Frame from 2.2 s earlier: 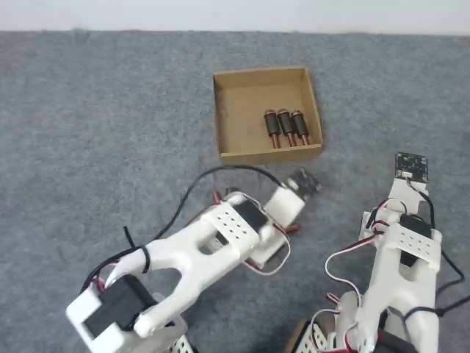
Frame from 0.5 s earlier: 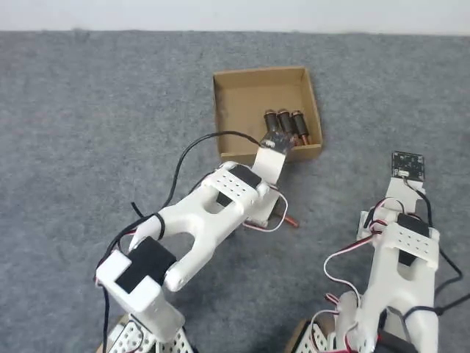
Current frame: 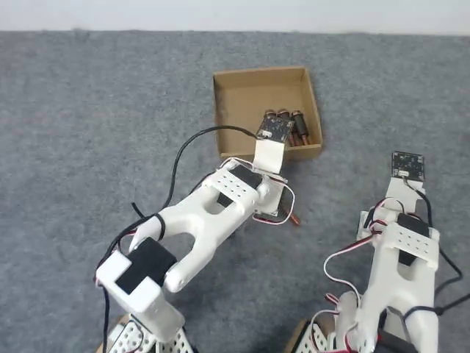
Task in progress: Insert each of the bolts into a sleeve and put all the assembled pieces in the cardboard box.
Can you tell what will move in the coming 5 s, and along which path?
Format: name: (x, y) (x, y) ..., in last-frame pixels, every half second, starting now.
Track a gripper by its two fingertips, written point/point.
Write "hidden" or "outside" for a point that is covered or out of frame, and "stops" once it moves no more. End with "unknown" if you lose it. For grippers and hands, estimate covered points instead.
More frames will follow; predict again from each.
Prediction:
copper bolt: (283, 207) (283, 207) (283, 207) (283, 207) (283, 207) (283, 207) (279, 209) (275, 213) (270, 216) (264, 218) (261, 219)
left gripper: (261, 199)/(278, 204) (259, 199)/(280, 201) (263, 200)/(283, 198) (265, 201)/(283, 194) (266, 202)/(282, 193) (267, 203)/(280, 196) (267, 202)/(277, 198) (264, 202)/(273, 199) (263, 203)/(272, 201) (262, 203)/(271, 204) (261, 203)/(270, 205)

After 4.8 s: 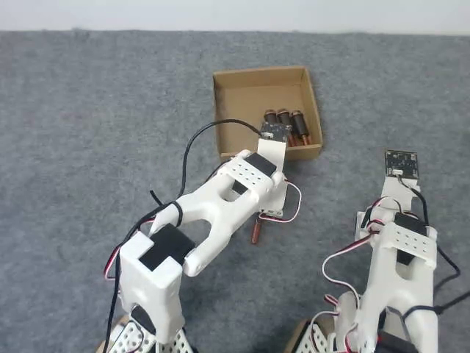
copper bolt: (261, 220) (261, 219) (263, 217) (250, 214) (219, 195) (184, 191) (149, 188) stops
black sleeve: hidden hidden hidden hidden hidden hidden hidden hidden hidden (264, 123) (265, 146)
left gripper: (261, 204)/(269, 206) (261, 202)/(270, 205) (262, 202)/(271, 203) (247, 200)/(256, 201) (212, 185)/(221, 182) (177, 185)/(187, 182) (142, 185)/(152, 181) stops
right gripper: (375, 212)/(388, 213) (375, 212)/(388, 213) (375, 212)/(388, 213) (373, 211)/(387, 213) (365, 205)/(378, 206) (345, 180)/(358, 179) (325, 155)/(339, 152) (302, 145)/(316, 141) (278, 136)/(294, 130) (255, 126)/(271, 120) (255, 149)/(273, 145)

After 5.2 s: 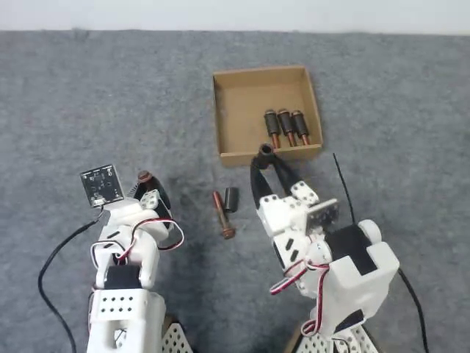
copper bolt: (148, 184) (153, 181) (174, 155) (201, 115) (233, 112) (247, 121) (248, 126) (251, 134) (253, 141) (250, 144) (250, 144)
black sleeve: (265, 155) (270, 160) (272, 162) (272, 162) (261, 172) (252, 180) hidden hidden hidden hidden hidden
left gripper: (140, 182)/(151, 178) (146, 179)/(156, 175) (168, 152)/(179, 150) (195, 111)/(207, 110) (226, 108)/(239, 109) (241, 116)/(253, 118) (242, 121)/(255, 123) (246, 129)/(258, 132) (247, 136)/(260, 139) (245, 140)/(257, 143) (245, 140)/(257, 143)
right gripper: (256, 159)/(273, 154) (260, 163)/(278, 159) (262, 165)/(280, 160) (262, 165)/(280, 160) (252, 175)/(268, 168) (243, 183)/(259, 175) (242, 184)/(258, 177) (243, 186)/(259, 179) stops

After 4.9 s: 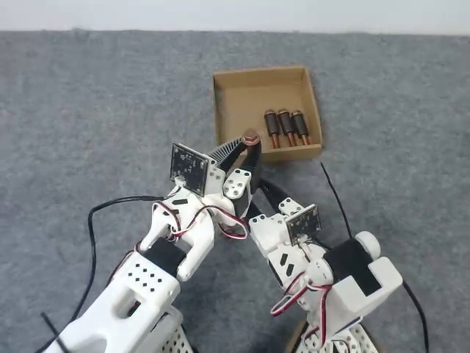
copper bolt: (250, 144) (250, 144) (251, 143) (251, 142) (253, 143) (258, 141) (260, 144) (256, 154) (256, 160) (256, 164) (258, 166)
left gripper: (245, 140)/(257, 143) (245, 139)/(257, 142) (245, 138)/(257, 141) (245, 137)/(258, 140) (247, 138)/(260, 140) (252, 136)/(265, 139) (254, 139)/(266, 143) (249, 151)/(264, 154) (250, 156)/(271, 159) (250, 160)/(276, 162) (251, 161)/(276, 164)
right gripper: (242, 188)/(258, 181) (244, 184)/(260, 177) (246, 181)/(262, 174) (246, 180)/(263, 174) (247, 180)/(264, 174) (250, 179)/(267, 173) stops

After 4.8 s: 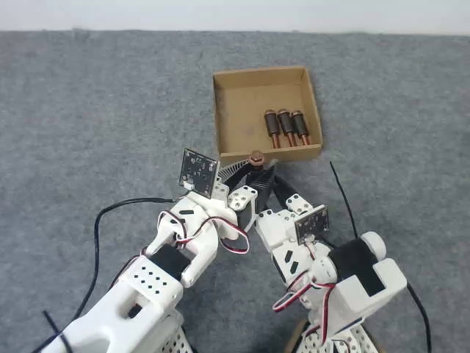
copper bolt: (256, 164) (260, 168) (263, 170) (263, 170) (263, 170) (263, 171) (263, 171) (265, 166) (279, 132) (292, 98) (292, 96)
black sleeve: (256, 176) (260, 175) (262, 174) (262, 174) (263, 175) (263, 175) (263, 175) (265, 170) (278, 135) (292, 100) (291, 96)
left gripper: (250, 160)/(276, 163) (252, 161)/(276, 165) (254, 158)/(277, 165) (220, 147)/(244, 151) (153, 140)/(178, 136) (122, 151)/(147, 144) (130, 176)/(152, 170) (136, 198)/(156, 192) (136, 198)/(149, 195) (135, 198)/(142, 197) (134, 199)/(139, 198)
right gripper: (250, 179)/(267, 173) (252, 177)/(269, 172) (254, 175)/(271, 171) (254, 175)/(271, 171) (254, 175)/(271, 171) (254, 175)/(271, 171) (255, 175)/(271, 171) (257, 170)/(273, 167) (270, 135)/(287, 132) (284, 100)/(300, 97) (284, 97)/(299, 94)

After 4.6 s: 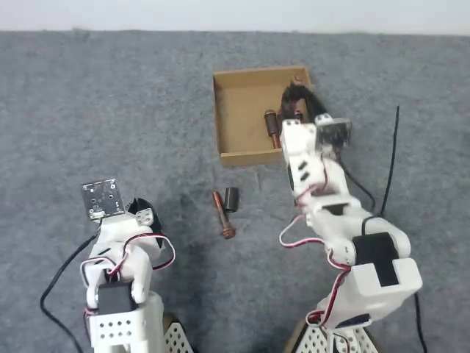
copper bolt: (296, 89) (290, 99) (285, 109) (284, 124) stops
black sleeve: (295, 91) (289, 97) (283, 103) (283, 118) stops
assembled bolt and sleeve: (272, 129) (272, 129) (272, 129) (271, 129) (264, 131) stops
assembled bolt and sleeve: (287, 127) (287, 127) (287, 127) (285, 128) (275, 130) stops
right gripper: (287, 91)/(303, 88) (283, 99)/(297, 96) (278, 107)/(292, 103) (277, 118)/(291, 114) (278, 107)/(296, 104) (272, 151)/(289, 145) (260, 193)/(277, 185) (237, 205)/(253, 197) (227, 202)/(244, 194) (223, 203)/(239, 195) (228, 191)/(241, 186)

